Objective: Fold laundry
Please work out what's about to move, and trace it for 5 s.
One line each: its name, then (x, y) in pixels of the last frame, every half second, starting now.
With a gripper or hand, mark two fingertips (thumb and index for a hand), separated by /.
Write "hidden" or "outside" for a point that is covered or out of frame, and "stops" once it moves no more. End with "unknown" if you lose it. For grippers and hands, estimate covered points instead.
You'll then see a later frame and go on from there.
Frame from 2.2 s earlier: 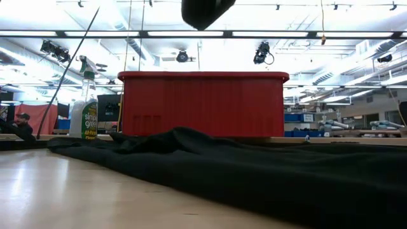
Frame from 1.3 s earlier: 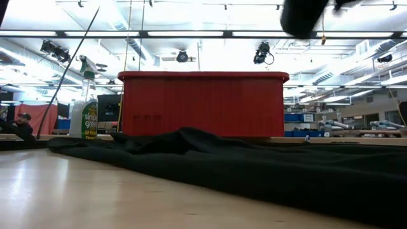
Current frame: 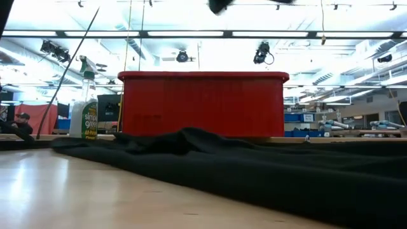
black t-shirt: (265, 173) (268, 165) (268, 159) (261, 156) (261, 156) (267, 152) (273, 140) (224, 137) (174, 135) (164, 135) (163, 135)
robot's left gripper: outside outside (188, 16)/(192, 10) (186, 18)/(193, 11) outside outside outside (118, 4)/outside (121, 13)/(125, 8) (121, 20)/(125, 16) (132, 98)/(137, 94)
robot's right gripper: outside (396, 31)/(393, 34) (261, 110)/(261, 117) (245, 70)/(244, 96) (391, 83)/(337, 96) (399, 174)/(353, 168) outside (195, 63)/(195, 64) (148, 104)/(150, 108) (166, 81)/(172, 89) (171, 96)/(172, 102)

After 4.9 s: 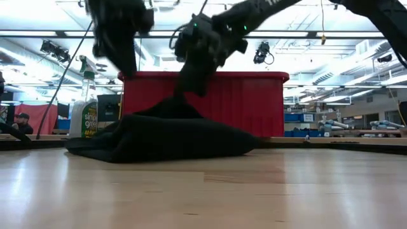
black t-shirt: (164, 135) (159, 138) (148, 140) (140, 142) (138, 142) (137, 142) (122, 143) (99, 144) stops
robot's left gripper: (132, 81)/(136, 77) (101, 150)/(110, 147) (84, 155)/(94, 151) (71, 128)/(77, 121) (112, 116)/(119, 104) (101, 158)/(110, 151) (78, 159)/(75, 153) (28, 163)/(13, 155) (43, 159)/(22, 154) (41, 155)/(13, 149) (99, 76)/(85, 54)
robot's right gripper: (175, 80)/(175, 89) (168, 106)/(172, 109) (185, 137)/(187, 141) (181, 75)/(180, 83) (159, 109)/(161, 112) (163, 74)/(163, 80) (157, 102)/(157, 106) (157, 94)/(158, 97) (147, 98)/(145, 103) (147, 122)/(149, 124) (166, 47)/(165, 52)

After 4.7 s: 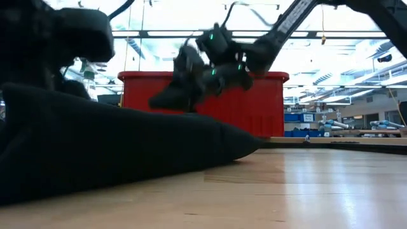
black t-shirt: (97, 142) (97, 142) (97, 142) (95, 142) (94, 142) (92, 141) (107, 105) (116, 89) (133, 76) (307, 73) (323, 89)
robot's left gripper: (62, 141)/(47, 129) (137, 65)/(128, 38) (218, 45)/outside (203, 79)/(240, 47) (67, 156)/(88, 178) (88, 173)/(89, 175) (142, 74)/(142, 73) (147, 43)/(147, 43) outside outside outside
robot's right gripper: (148, 99)/(149, 103) (194, 56)/(193, 60) (257, 61)/(253, 64) (304, 69)/(300, 73) (317, 73)/(312, 78) (344, 61)/(333, 70) (313, 56)/(302, 64) (263, 62)/(238, 65) (218, 60)/(216, 62) outside outside

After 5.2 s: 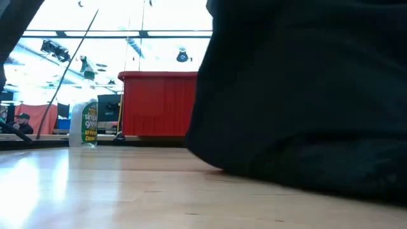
black t-shirt: (312, 95) (312, 94) (294, 99) (292, 90) (309, 105) (315, 128) (315, 136) (315, 143) (314, 149) (309, 147) (303, 146)
robot's left gripper: outside (278, 20)/(278, 19) (262, 45)/(262, 45) (276, 24)/(276, 23) (266, 79)/(267, 78) (284, 82)/(306, 50) (279, 81)/(300, 58) (281, 110)/(295, 94) (283, 138)/(298, 122) (309, 126)/(314, 119) (308, 97)/(308, 97)
robot's right gripper: (403, 1)/(401, 4) (352, 9)/(352, 11) (301, 61)/(301, 62) (309, 45)/(309, 46) (355, 83)/(355, 84) outside outside (385, 114)/(383, 128) (386, 118)/(386, 133) (401, 137)/(400, 144) outside

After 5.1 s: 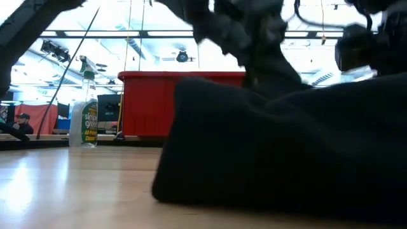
black t-shirt: (302, 145) (293, 125) (273, 132) (274, 151) (283, 160) (283, 160) (306, 155) (326, 148) (334, 146) (335, 146) (338, 145)
robot's left gripper: (299, 75)/(299, 75) outside outside (253, 65)/(253, 65) (240, 82)/(248, 75) (257, 108)/(265, 99) (263, 156)/(270, 155) (268, 135)/(274, 134) (289, 94)/(290, 88) (272, 133)/(274, 130) (280, 111)/(285, 105)
robot's right gripper: (404, 113)/(404, 114) outside outside (391, 87)/(390, 88) (353, 96)/(352, 110) (361, 41)/(335, 66) (394, 174)/(368, 170) (360, 145)/(356, 139) (336, 94)/(336, 102) outside/(405, 159) outside

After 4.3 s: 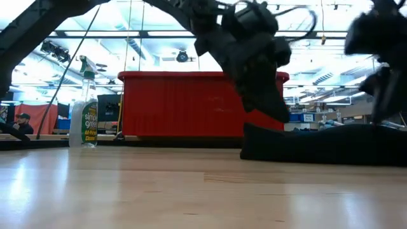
white garment: hidden hidden hidden hidden hidden hidden hidden hidden hidden (177, 10) (193, 43)
human hand: outside outside outside outside outside (101, 25)/(71, 44) (92, 54)/(54, 75) outside outside outside outside
robot's left gripper: (287, 122)/(289, 118) (278, 131)/(280, 128) (261, 43)/(266, 36) (211, 56)/(217, 52) (198, 89)/(208, 85) (205, 115)/(214, 114) (203, 120)/(204, 120) (198, 52)/(199, 52) outside outside outside
robot's right gripper: (382, 118)/(372, 124) outside (384, 75)/(381, 83) (283, 16)/(285, 25) (258, 47)/(263, 52) (247, 70)/(253, 76) (238, 76)/(244, 80) (251, 96)/(256, 100) (274, 106)/(276, 111) (317, 152)/(319, 154) (296, 147)/(300, 148)

